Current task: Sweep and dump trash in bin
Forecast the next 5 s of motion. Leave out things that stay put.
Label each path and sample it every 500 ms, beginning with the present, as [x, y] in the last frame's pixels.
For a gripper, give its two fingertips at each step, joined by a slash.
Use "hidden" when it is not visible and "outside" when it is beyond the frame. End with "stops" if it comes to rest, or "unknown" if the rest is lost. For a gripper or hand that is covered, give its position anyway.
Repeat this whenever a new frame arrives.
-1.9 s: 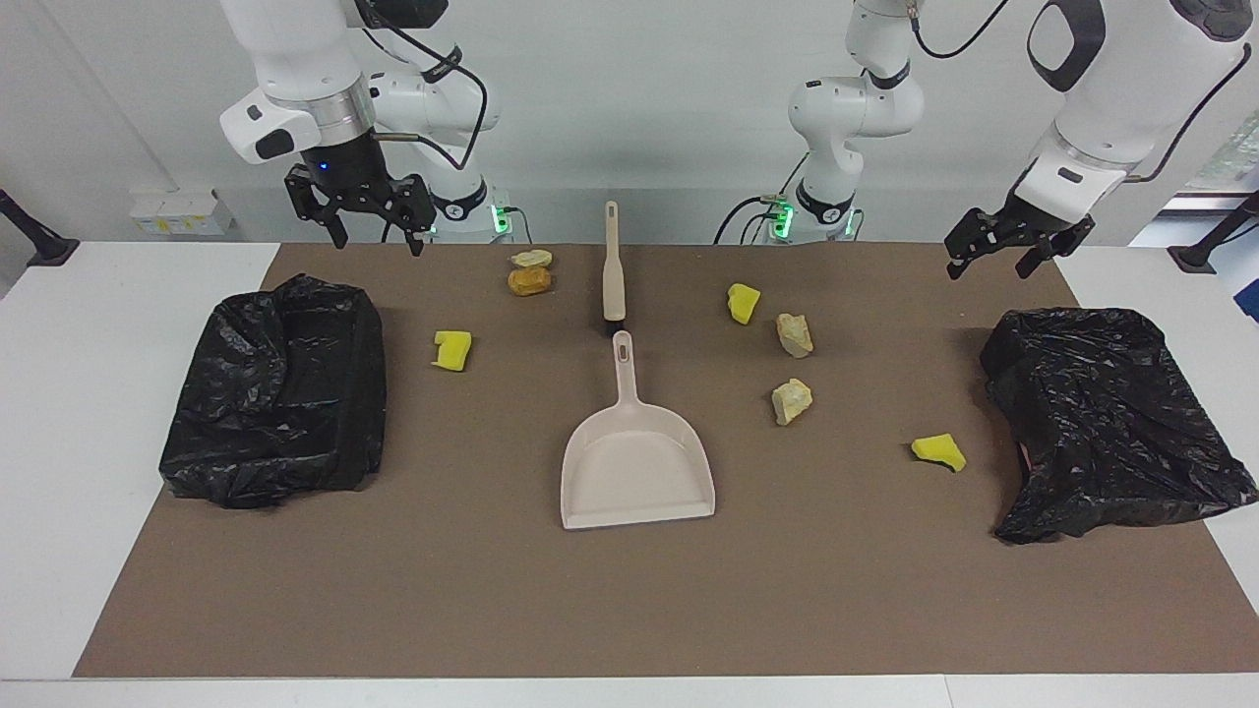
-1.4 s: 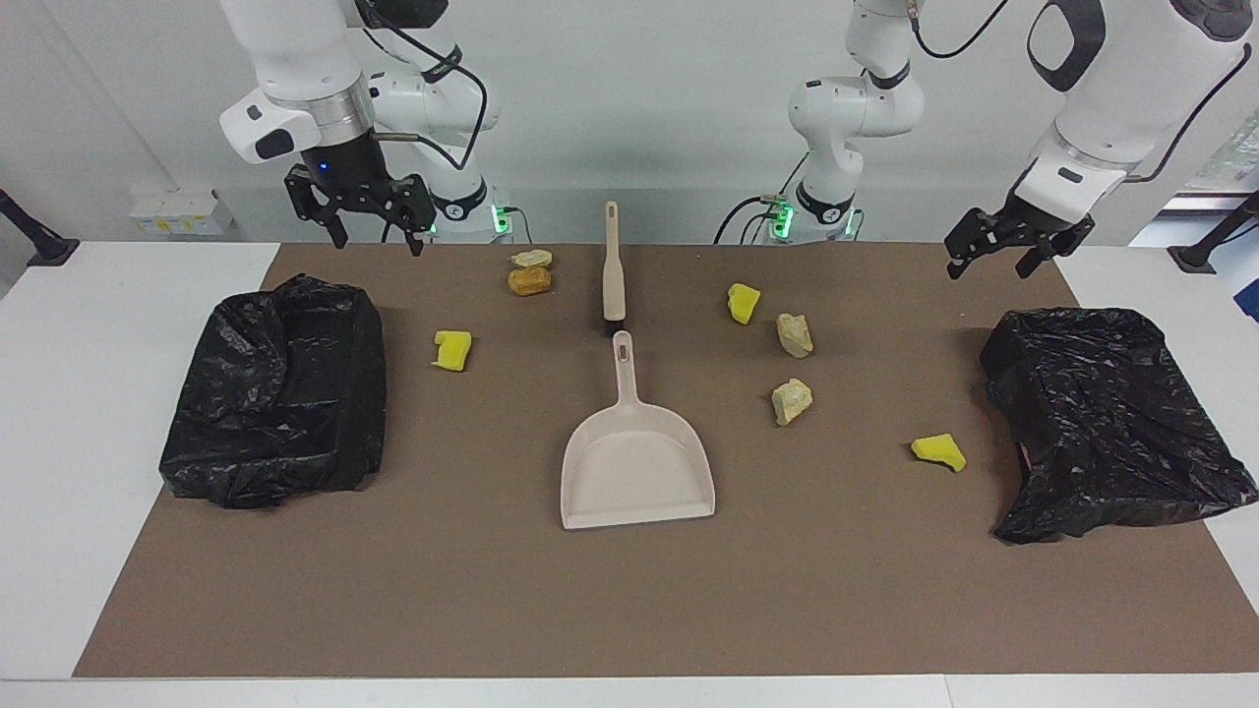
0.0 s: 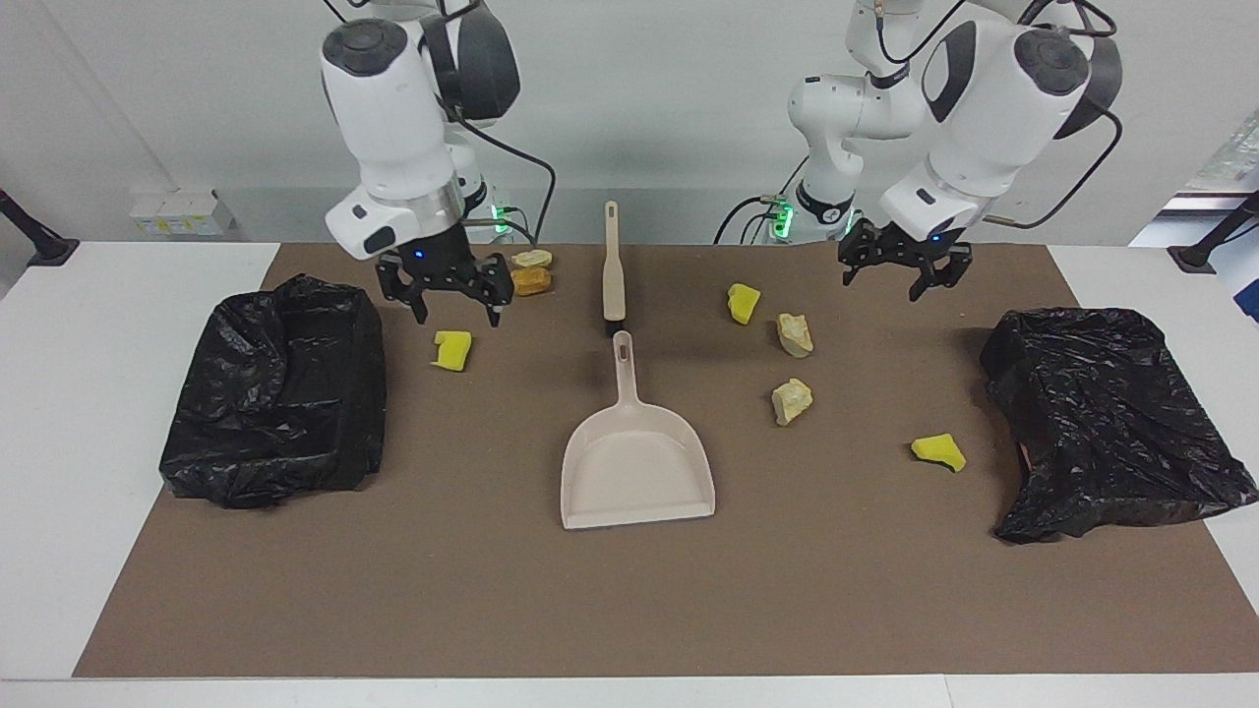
beige dustpan: [635, 456] [635, 456] [635, 456] [632, 458] [638, 465] [635, 465] [626, 444] [624, 417] [627, 409] [659, 401] [655, 399]
beige hand brush: [614, 273] [614, 273] hidden hidden hidden [614, 273] [614, 273] [614, 273] [629, 277] [699, 295] [762, 309]
robot's left gripper: [852, 281]/[914, 295] [765, 299]/[818, 317] [703, 295]/[749, 311] [654, 261]/[699, 274] [621, 236]/[665, 247] [599, 227]/[644, 234] [587, 240]/[630, 246] [601, 246]/[616, 247] [621, 249]/[634, 249] [680, 261]/[693, 258] [716, 276]/[726, 268]
robot's right gripper: [423, 317]/[489, 320] [546, 370]/[606, 372] [604, 391]/[658, 389] [609, 399]/[644, 398] [623, 405]/[642, 404] [577, 424]/[594, 414] [567, 415]/[577, 400] [563, 408]/[566, 391] [569, 408]/[571, 391] [603, 403]/[603, 387] [599, 403]/[599, 387]

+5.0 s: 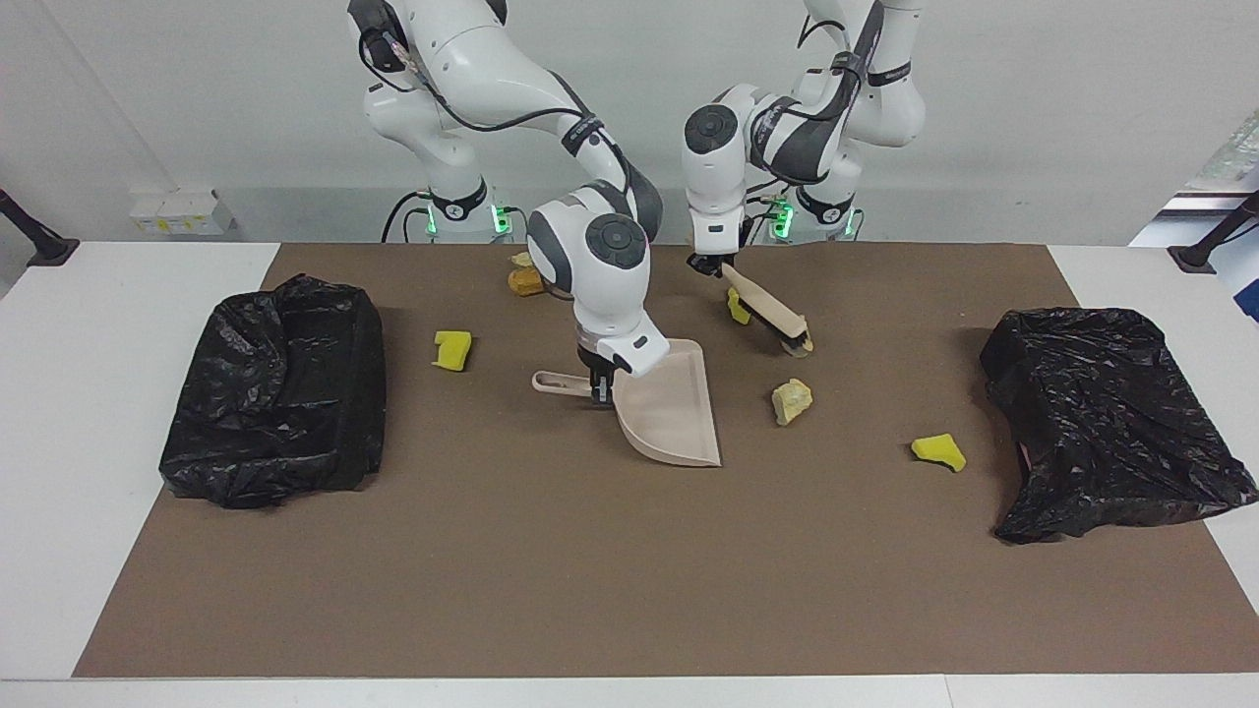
beige hand brush: [763, 309] [775, 292] [776, 316] [778, 337] [788, 342] [791, 339] [828, 353] [900, 387] [964, 397] [987, 404] [937, 409]
yellow and green sponge piece: [744, 301] [743, 303] [742, 314] [743, 328] [754, 354] [759, 366] stops
yellow sponge piece: [938, 450] [938, 450] [938, 450] [938, 450] [938, 450] [938, 450] [938, 450] [941, 451] [962, 457] [962, 459] [921, 456]
bread chunk: [795, 334] [796, 338] [803, 360] [810, 384] [817, 418] [820, 433] stops
bread chunk: [791, 401] [791, 402] [790, 406] [788, 411] [780, 425] stops
robot's left gripper: [716, 276]/[726, 268] [732, 285]/[736, 274] [718, 289]/[720, 278] [740, 341]/[743, 330] [758, 357]/[763, 345] [741, 312]/[748, 301] [783, 324]/[794, 316] [862, 355]/[874, 348] [947, 373]/[961, 367] [967, 369]/[982, 366] [942, 375]/[957, 373]

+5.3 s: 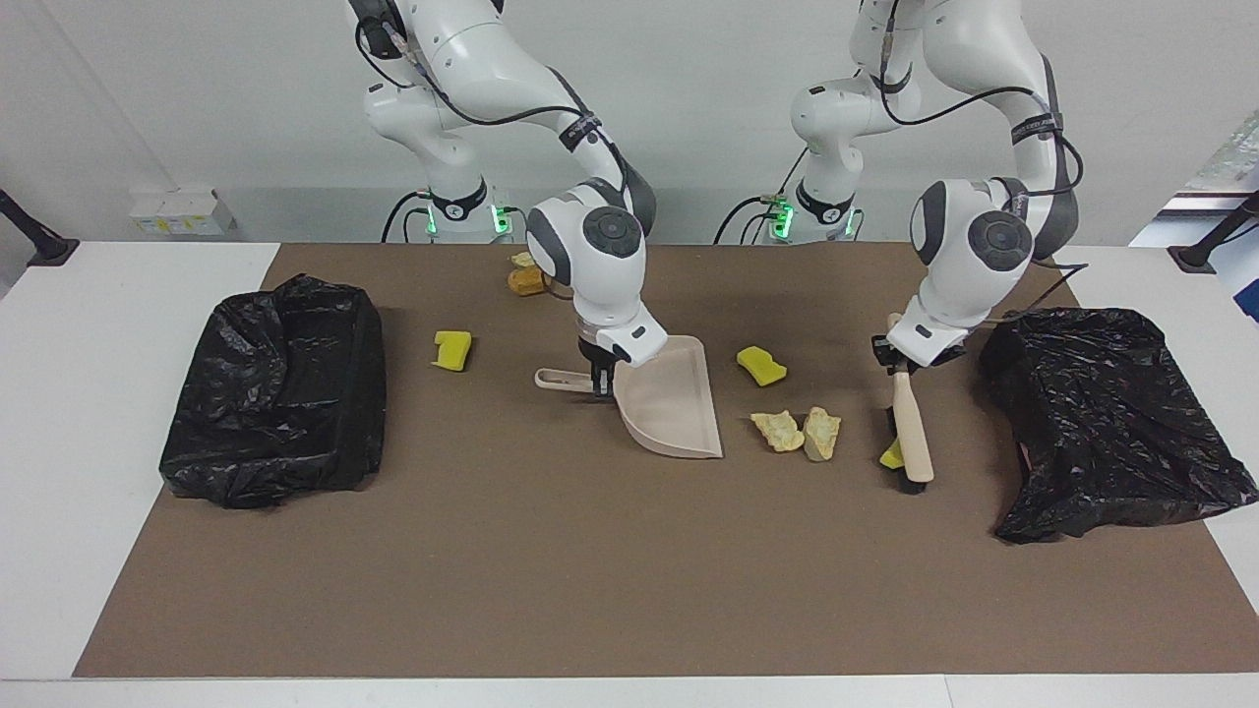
beige hand brush: [907, 411] [906, 403] [908, 398] [845, 399] [754, 381] [728, 359] [759, 346] [769, 309] [722, 317] [697, 329] [695, 336]
yellow and green sponge piece: [759, 366] [759, 366] [759, 366] [758, 365] [747, 358] [730, 354] [728, 354] [728, 354] [720, 364] hidden [698, 380]
yellow sponge piece: [897, 454] [881, 450] [874, 448] [829, 433] [735, 407] [690, 393] stops
bread chunk: [820, 433] [820, 433] [820, 433] [805, 430] [718, 413] [666, 403] [649, 399] stops
bread chunk: [777, 431] [777, 431] [777, 431] [768, 430] [701, 429] [663, 427] stops
robot's left gripper: [892, 371]/[907, 371] [880, 348]/[896, 348] [893, 361]/[908, 361] [827, 362]/[842, 362] [737, 343]/[752, 343] [684, 320]/[698, 320] [731, 311]/[744, 307] [731, 283]/[741, 276] [693, 291]/[704, 287] [670, 295]/[682, 293] [667, 300]/[680, 299]

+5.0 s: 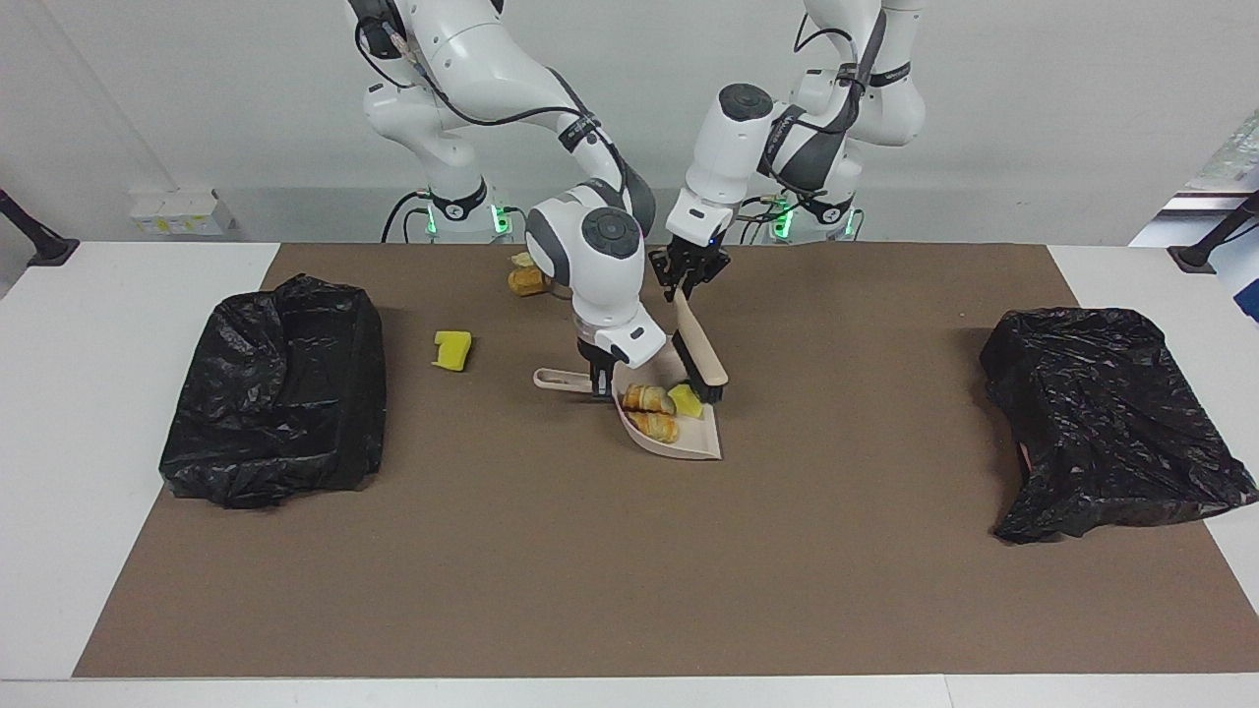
beige dustpan: [657, 395] [647, 400] [620, 409] [552, 409] [434, 405] [271, 368] [194, 344] [216, 352] [213, 340] [213, 328] [290, 352]
beige hand brush: [694, 336] [752, 349] [761, 347] [722, 330] [679, 311] [671, 305] stops
yellow and green sponge piece: [698, 380] [693, 385] [670, 392] [605, 386] [492, 378] [334, 344] [255, 323] [283, 330] [324, 321] stops
yellow sponge piece: [685, 399] [682, 412] [659, 421] [591, 417] [469, 409] [306, 372] [243, 350] [291, 358] [334, 350] stops
bread chunk: [649, 399] [640, 404] [615, 414] [546, 416] [422, 413] [255, 368] [186, 346] [235, 358] [322, 377] [303, 391] [303, 391]
bread chunk: [655, 425] [645, 431] [619, 442] [549, 446] [424, 446] [249, 402] [182, 376] [237, 387] [310, 420] [305, 437] [305, 437]
robot's left gripper: [668, 300]/[681, 299] [734, 316]/[747, 312] [750, 317]/[763, 315] [688, 286]/[701, 285] [658, 278]/[676, 276] [689, 319]/[734, 309] [793, 346]/[842, 339] [884, 347]/[941, 345] [935, 305]/[1001, 308] [948, 304]/[1014, 306] [945, 304]/[1011, 306]
robot's right gripper: [600, 399]/[600, 383] [597, 400]/[598, 384] [569, 412]/[571, 396] [506, 425]/[509, 407] [367, 416]/[375, 397] [194, 361]/[207, 343] [113, 330]/[124, 313] [145, 340]/[150, 322] [149, 319]/[151, 300] [113, 284]/[118, 265] [199, 306]/[212, 291]

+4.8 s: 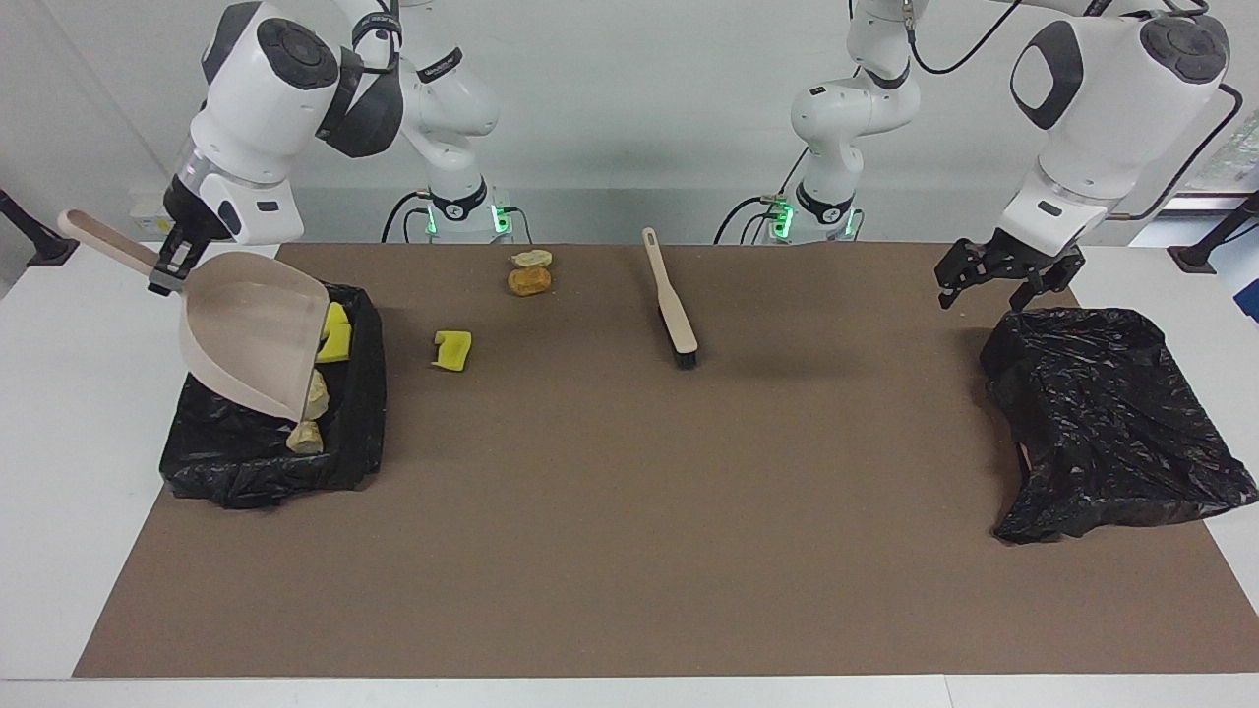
beige dustpan: [236, 326] [366, 389] [517, 476] [631, 516] [686, 519] stops
robot's left gripper: [947, 304]/[1013, 306] [955, 303]/[1021, 305] [963, 300]/[1030, 303] [968, 285]/[1037, 287] [976, 284]/[1044, 285] [968, 274]/[1035, 275] [968, 273]/[1035, 274] [951, 269]/[1018, 273] [861, 296]/[928, 302] [756, 357]/[818, 364] [677, 402]/[734, 411]
robot's right gripper: [156, 288]/[166, 271] [299, 343]/[317, 330] [473, 429]/[494, 421] [611, 453]/[631, 451] [669, 452]/[689, 452] [666, 455]/[687, 455] [656, 428]/[713, 425] [649, 347]/[709, 342] [644, 293]/[695, 286] [636, 259]/[681, 253] [643, 259]/[680, 254]

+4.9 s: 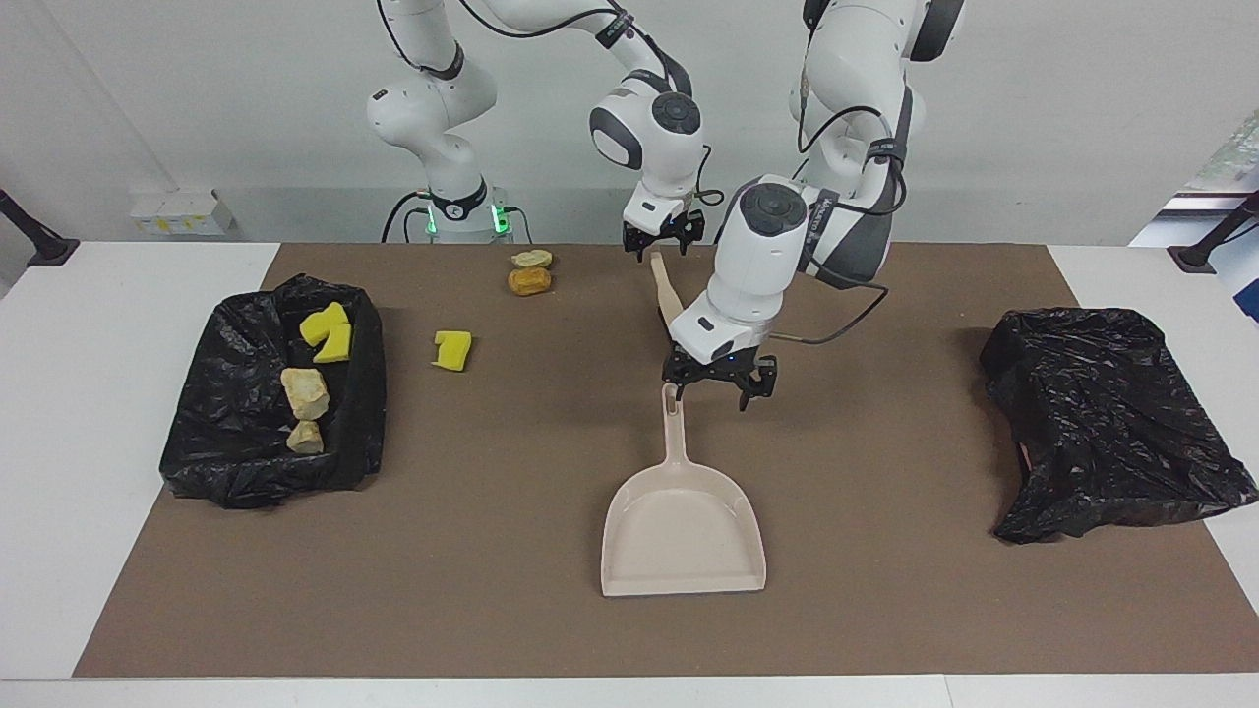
beige dustpan: [683, 521] [683, 521] [683, 521] [675, 527] [708, 537] [737, 517] [757, 474] [761, 445] [740, 417] [730, 405] [726, 407]
beige hand brush: [671, 305] [671, 305] [657, 287] [616, 268] [580, 246] [576, 236] [576, 230] [576, 230] [576, 238] [573, 250] [555, 322]
golden brown nugget: [529, 281] [529, 281] [529, 281] [529, 281] [529, 281] [529, 281] [529, 281] [529, 281] [529, 281] [529, 283] [541, 359]
small pale bread piece: [531, 258] [531, 258] [531, 258] [531, 258] [531, 258] [531, 258] [531, 258] [531, 258] [531, 258] hidden [513, 321]
robot's left gripper: [682, 398]/[740, 407] [657, 420]/[712, 426] [659, 426]/[698, 429] [668, 435]/[686, 437] [705, 440]/[724, 443] [774, 413]/[792, 422] [819, 400]/[834, 414] [839, 399]/[847, 416] [818, 386]/[822, 401] [808, 378]/[812, 393] [796, 377]/[801, 392]
robot's right gripper: [641, 259]/[681, 253] [653, 261]/[665, 259] [661, 245]/[673, 246] [652, 228]/[662, 234] [633, 223]/[638, 234] [627, 217]/[631, 228] [627, 214]/[630, 225] [629, 212]/[632, 224] [625, 223]/[628, 234] [613, 248]/[618, 258] [602, 297]/[611, 306]

